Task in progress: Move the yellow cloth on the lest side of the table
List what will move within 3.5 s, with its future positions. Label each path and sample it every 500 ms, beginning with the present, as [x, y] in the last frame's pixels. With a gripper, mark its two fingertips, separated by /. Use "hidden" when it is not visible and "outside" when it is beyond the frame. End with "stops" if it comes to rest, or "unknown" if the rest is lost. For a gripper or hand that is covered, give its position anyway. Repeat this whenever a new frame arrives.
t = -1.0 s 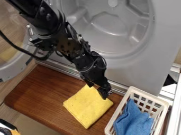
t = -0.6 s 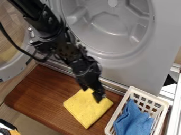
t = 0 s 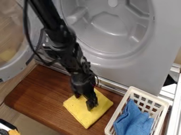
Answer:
folded yellow cloth: [88, 106] [86, 104] [77, 95] [65, 90] [59, 93] stops
black robot gripper: [77, 98]/[89, 110] [77, 99]/[89, 111] [68, 90]/[79, 99] [56, 86]/[68, 93] [52, 87]/[64, 95] [53, 84]/[66, 93] [49, 80]/[62, 89] [49, 80]/[62, 89]

